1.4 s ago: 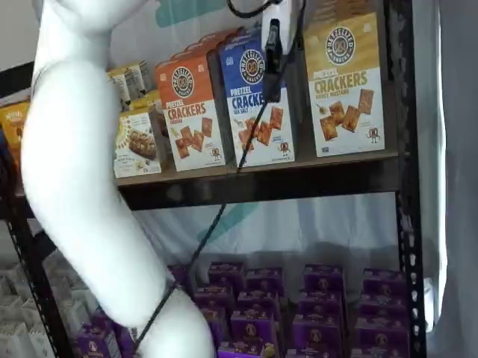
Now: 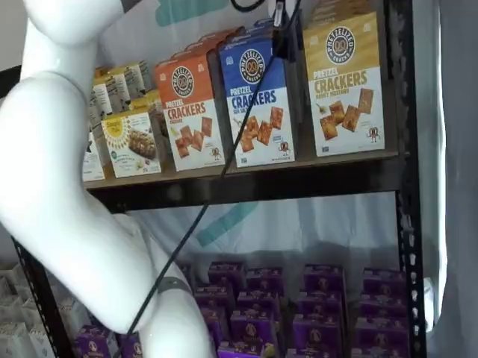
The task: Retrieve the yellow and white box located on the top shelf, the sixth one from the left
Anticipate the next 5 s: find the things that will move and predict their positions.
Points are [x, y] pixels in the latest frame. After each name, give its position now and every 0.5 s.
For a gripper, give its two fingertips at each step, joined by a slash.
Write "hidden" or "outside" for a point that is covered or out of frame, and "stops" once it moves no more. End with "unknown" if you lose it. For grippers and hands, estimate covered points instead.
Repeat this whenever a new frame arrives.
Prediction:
gripper: [281, 56]/[291, 16] [301, 48]/[307, 7] [308, 47]/[313, 10] [315, 44]/[319, 11] [322, 45]/[324, 13] [324, 48]/[326, 22] [326, 48]/[327, 26] [325, 48]/[327, 27] [325, 50]/[327, 30] stops

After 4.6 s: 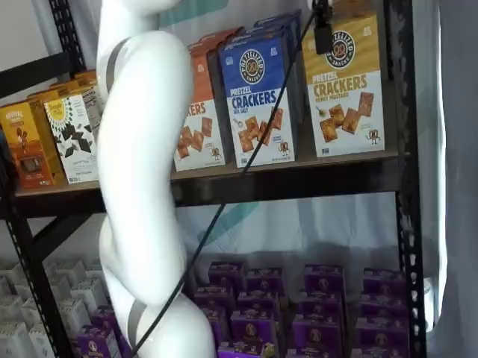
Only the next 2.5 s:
yellow and white pretzel crackers box: [345, 88] [345, 88] [344, 87] [340, 86] [327, 99] [308, 118]
gripper: [325, 48]/[326, 32] [326, 48]/[327, 32] [326, 46]/[327, 32] [320, 41]/[322, 27] [306, 50]/[309, 36] [277, 75]/[282, 62]

